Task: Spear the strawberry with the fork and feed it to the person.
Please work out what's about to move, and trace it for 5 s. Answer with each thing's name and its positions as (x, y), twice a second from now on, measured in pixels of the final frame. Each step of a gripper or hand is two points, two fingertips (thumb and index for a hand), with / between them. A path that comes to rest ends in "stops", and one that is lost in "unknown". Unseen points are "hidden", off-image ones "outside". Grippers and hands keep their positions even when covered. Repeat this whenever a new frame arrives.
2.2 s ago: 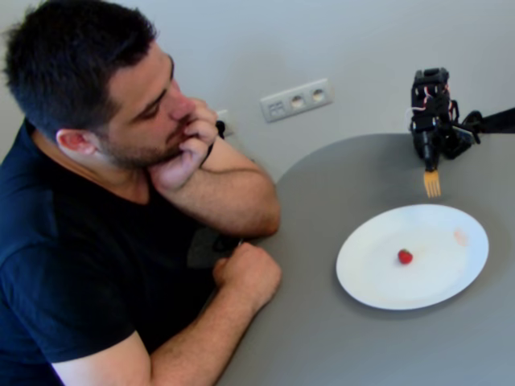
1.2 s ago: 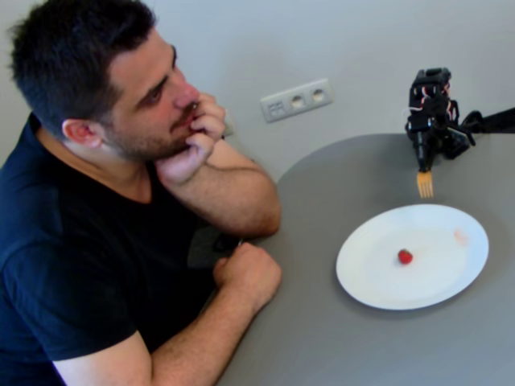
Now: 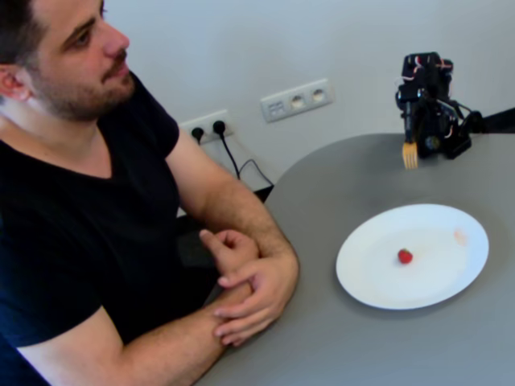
red strawberry: (405, 257) (405, 257) (405, 257) (405, 257) (405, 257) (405, 257) (406, 257) (406, 257) (406, 256) (405, 256) (396, 238)
small wooden fork: (410, 146) (404, 175) (398, 203) (394, 220) (393, 222) (399, 232) (400, 233) (400, 232) (399, 228) (402, 236) (392, 218)
black robot gripper: (407, 144)/(412, 144) (402, 174)/(407, 174) (397, 203)/(401, 203) (392, 220)/(397, 220) (392, 222)/(396, 222) (397, 232)/(402, 232) (398, 233)/(403, 233) (399, 232)/(403, 232) (398, 229)/(403, 229) (400, 239)/(405, 239) (390, 220)/(395, 220)
hand of diner on the left: (203, 233)/(217, 238) (201, 244)/(214, 246) (199, 253)/(212, 252) stops
hand of diner on the right: (220, 281)/(215, 313) (213, 281)/(208, 312) (207, 282)/(202, 312) (207, 283)/(201, 312) stops

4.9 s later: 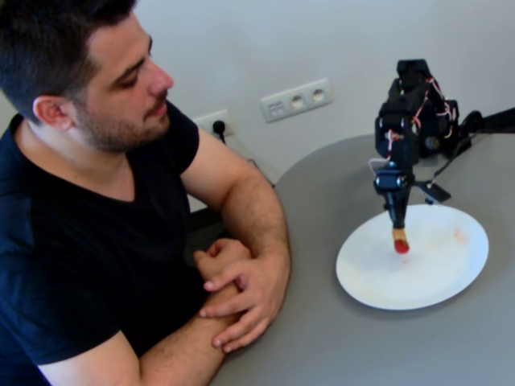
red strawberry: (402, 246) (369, 207) (318, 174) (252, 144) (225, 124) (216, 132) (216, 140) (216, 139) (212, 133) (212, 132) hidden
small wooden fork: (398, 227) (368, 186) (323, 153) (266, 126) (241, 108) (232, 117) (231, 124) (232, 122) (228, 116) (227, 114) (225, 103)
black robot gripper: (396, 228)/(401, 228) (366, 187)/(371, 188) (320, 153)/(325, 154) (263, 124)/(267, 129) (239, 106)/(243, 112) (231, 114)/(235, 122) (230, 121)/(234, 129) (230, 120)/(234, 128) (227, 114)/(230, 123) (225, 111)/(229, 120) (222, 101)/(225, 108)
operator's hand: outside outside outside (512, 60)/(504, 68) (507, 53)/(491, 54) (501, 58)/(482, 61) (503, 53)/(484, 55) (506, 44)/(489, 45) (505, 38)/(487, 39) stops

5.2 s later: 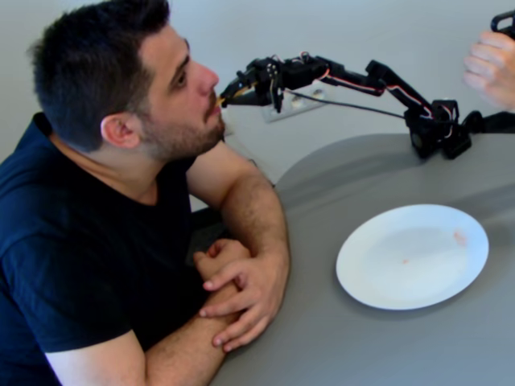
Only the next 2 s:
small wooden fork: (224, 98) (228, 108) (379, 79) (397, 47) (408, 142)
black robot gripper: (220, 96)/(223, 104) (227, 105)/(230, 113) (377, 78)/(382, 79) (394, 45)/(400, 46) (406, 140)/(411, 140)
hand of diner on the left: (197, 255)/(211, 253) (196, 256)/(210, 253) (148, 185)/(160, 179) (155, 257)/(175, 257) (0, 109)/(2, 94)
hand of diner on the right: (204, 285)/(200, 313) (203, 285)/(199, 313) (217, 282)/(216, 319) (213, 299)/(233, 294) (206, 294)/(230, 252)
operator's hand: (503, 36)/(484, 37) (513, 24)/(500, 27) outside outside outside

